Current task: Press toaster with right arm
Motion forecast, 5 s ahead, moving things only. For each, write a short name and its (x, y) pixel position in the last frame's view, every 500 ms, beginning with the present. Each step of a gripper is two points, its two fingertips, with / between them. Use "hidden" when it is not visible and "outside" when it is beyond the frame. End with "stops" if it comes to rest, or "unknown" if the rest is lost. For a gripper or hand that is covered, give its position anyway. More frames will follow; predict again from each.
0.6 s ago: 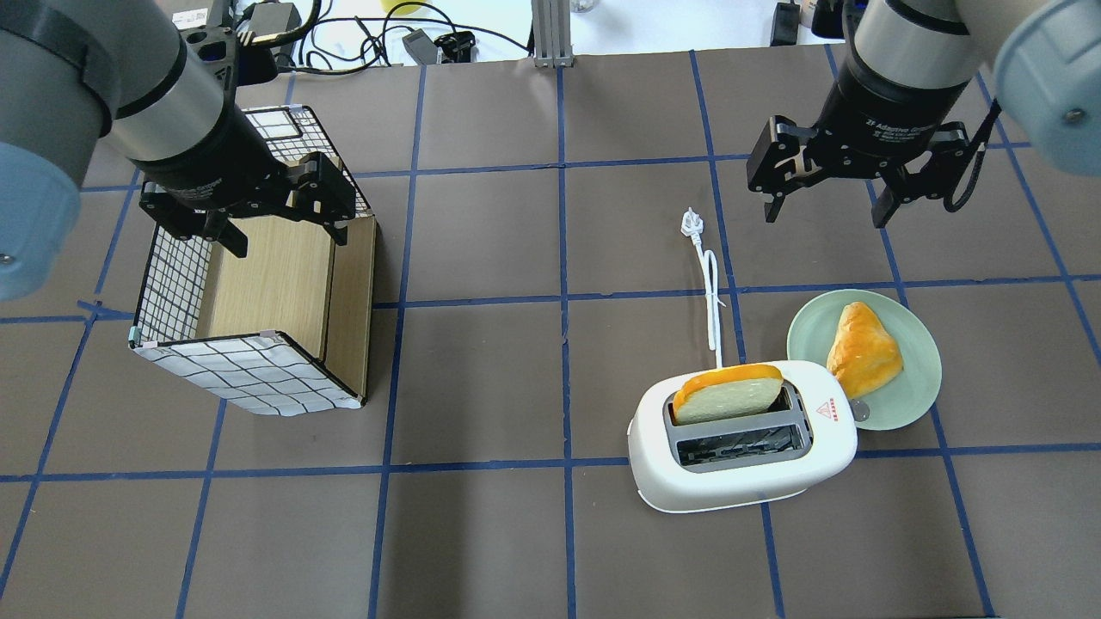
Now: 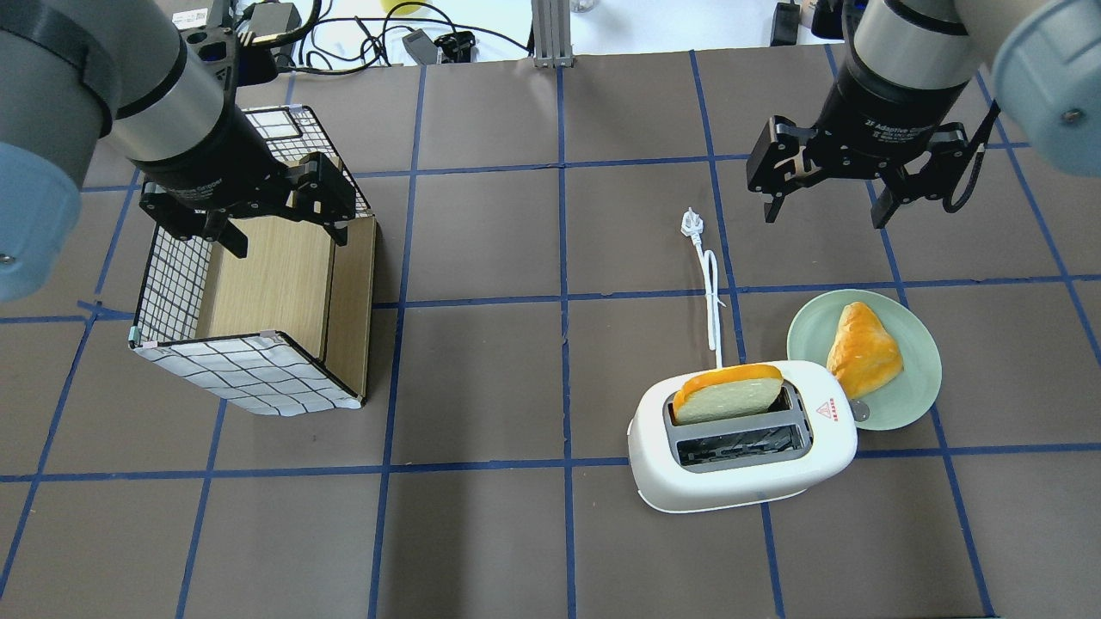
robot's right gripper: (774, 215)/(873, 220) (775, 214)/(875, 219) (776, 221)/(875, 226) (776, 222)/(873, 227) (788, 220)/(885, 225) (818, 214)/(893, 218) (873, 227)/(873, 227) (886, 259)/(886, 259) (886, 294)/(886, 294) (898, 344)/(899, 344) (877, 382)/(877, 382)

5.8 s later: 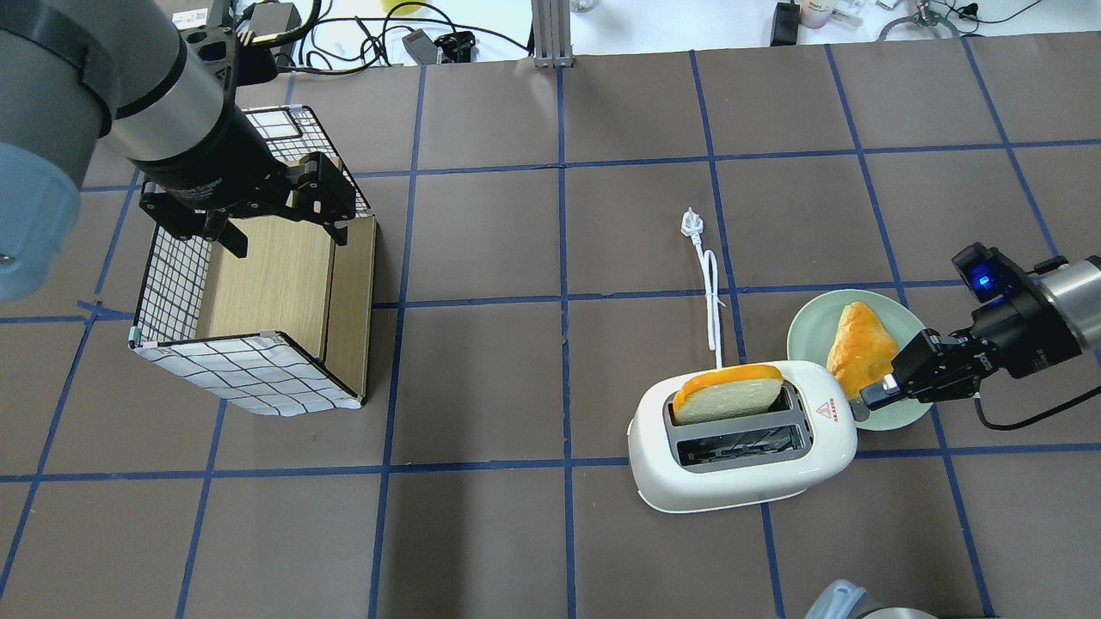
robot's right gripper: (868, 399)/(868, 399) (863, 404)/(863, 404) (858, 408)/(858, 408) (856, 410)/(856, 410) (849, 419)/(849, 419) (857, 414)/(857, 414) (891, 389)/(892, 390) (956, 297)/(1010, 333) (961, 213)/(1049, 243) (826, 176)/(920, 194) (772, 183)/(866, 198)

